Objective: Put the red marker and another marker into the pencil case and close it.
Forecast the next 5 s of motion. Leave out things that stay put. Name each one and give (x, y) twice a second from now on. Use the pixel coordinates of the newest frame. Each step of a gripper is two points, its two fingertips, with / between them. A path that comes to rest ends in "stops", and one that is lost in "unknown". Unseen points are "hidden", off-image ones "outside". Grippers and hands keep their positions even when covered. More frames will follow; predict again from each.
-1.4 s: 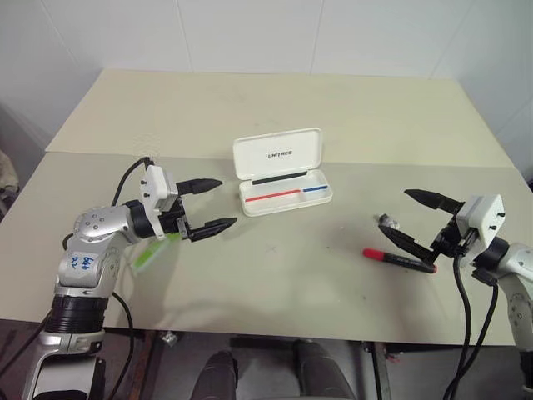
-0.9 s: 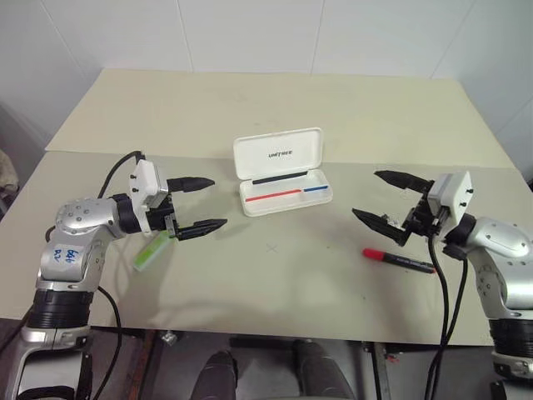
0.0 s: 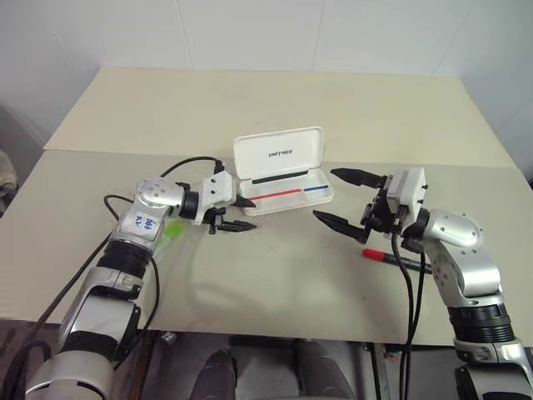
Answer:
white pencil case: (282, 172) (282, 172) (282, 172) (287, 172) (297, 193) (293, 212) stops
left gripper: (257, 206)/(257, 227) (261, 205)/(262, 224) (266, 205)/(267, 222) (269, 207)/(271, 216) (270, 228)/(272, 235) (267, 247)/(268, 255) (272, 249)/(270, 264) (272, 230)/(271, 256) (250, 212)/(247, 251) (235, 204)/(230, 251) (233, 201)/(229, 249)
right gripper: (331, 171)/(313, 211) (332, 172)/(316, 213) (333, 174)/(318, 216) (335, 171)/(320, 214) (351, 179)/(337, 220) (365, 189)/(350, 231) (366, 187)/(350, 230) (364, 193)/(349, 234) (388, 222)/(382, 259) (404, 243)/(404, 276) (403, 246)/(401, 265)

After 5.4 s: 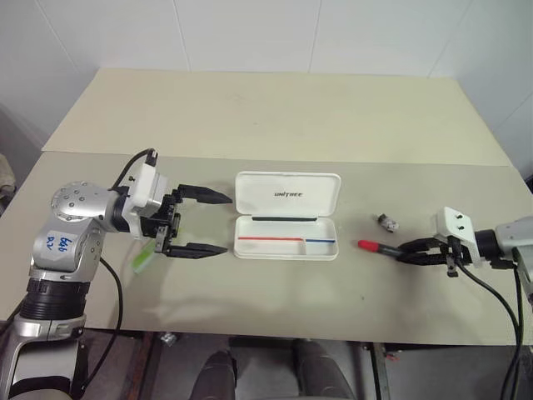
red marker with black barrel: (394, 252) (345, 240) (295, 228) (279, 222) stops
green highlighter: (157, 247) (157, 247) (157, 247) (157, 247) (157, 247) (157, 247) (156, 244) (155, 239) (160, 237) (194, 230) (239, 231)
left gripper: (232, 202)/(227, 250) (226, 207)/(224, 254) (219, 213)/(220, 258) (206, 217)/(211, 259) (181, 222)/(194, 255) (155, 226)/(178, 252) (144, 233)/(165, 251) (143, 241)/(157, 250) (150, 234)/(161, 246) (187, 225)/(192, 241) (232, 223)/(233, 241)
right gripper: (398, 247)/(396, 258) (350, 234)/(347, 246) (301, 222)/(299, 234) (289, 210)/(288, 228) (301, 192)/(302, 224) (314, 174)/(317, 220) (320, 175)/(324, 228) (321, 190)/(328, 243) (338, 182)/(337, 228) (355, 192)/(348, 232) (368, 202)/(356, 241)

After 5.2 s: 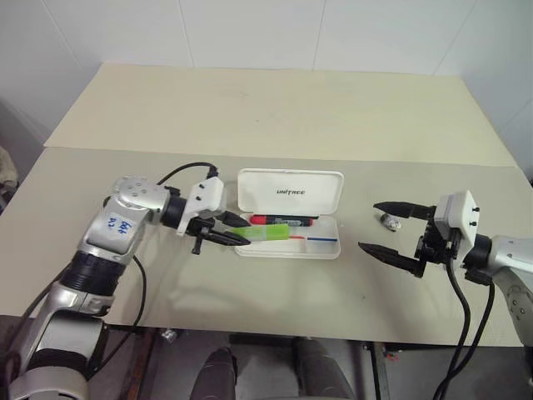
green highlighter: (257, 233) (269, 238) (274, 238) (274, 244) stops
small gray eraser: (392, 223) (392, 223) (392, 223) (392, 223) (392, 223) (392, 223) (392, 223) (394, 223) (358, 214) (322, 239) (318, 246)
left gripper: (251, 225)/(251, 242) (264, 230)/(263, 246) (269, 229)/(267, 245) (274, 223)/(271, 252) (294, 212)/(288, 251) (262, 174)/(257, 219) (245, 161)/(242, 209) (247, 163)/(244, 212) (252, 182)/(248, 227) (254, 188)/(252, 234) (255, 189)/(252, 236)
right gripper: (373, 205)/(358, 243) (381, 208)/(362, 246) (381, 208)/(361, 245) (381, 208)/(360, 245) (389, 202)/(364, 235) (407, 208)/(379, 225) (390, 217)/(376, 230) (391, 218)/(383, 224) (351, 209)/(348, 220) (317, 233)/(313, 244) (314, 240)/(311, 252)

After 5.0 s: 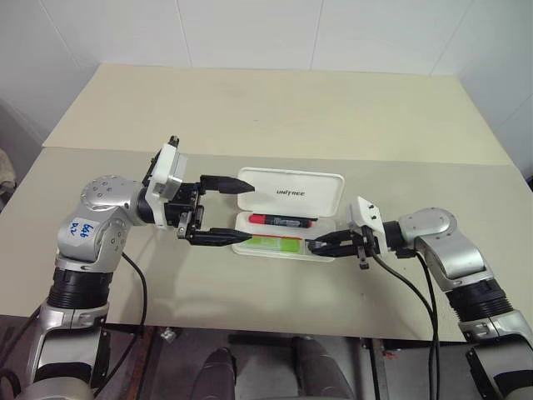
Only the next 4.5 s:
white pencil case: (292, 216) (292, 216) (292, 216) (292, 216) (292, 216) (292, 216) (292, 233) stops
left gripper: (255, 189)/(252, 236) (255, 186)/(253, 232) (249, 188)/(248, 233) (228, 200)/(229, 212) (223, 148)/(224, 152) (246, 160)/(247, 163) (265, 189)/(266, 193) (281, 242)/(281, 245) (284, 223)/(284, 226) (275, 201)/(275, 204)
right gripper: (314, 240)/(311, 252) (308, 221)/(309, 253) (313, 196)/(312, 235) (370, 171)/(356, 209) (357, 170)/(342, 208) (353, 168)/(339, 206) (353, 173)/(339, 210) (351, 173)/(336, 210) stops

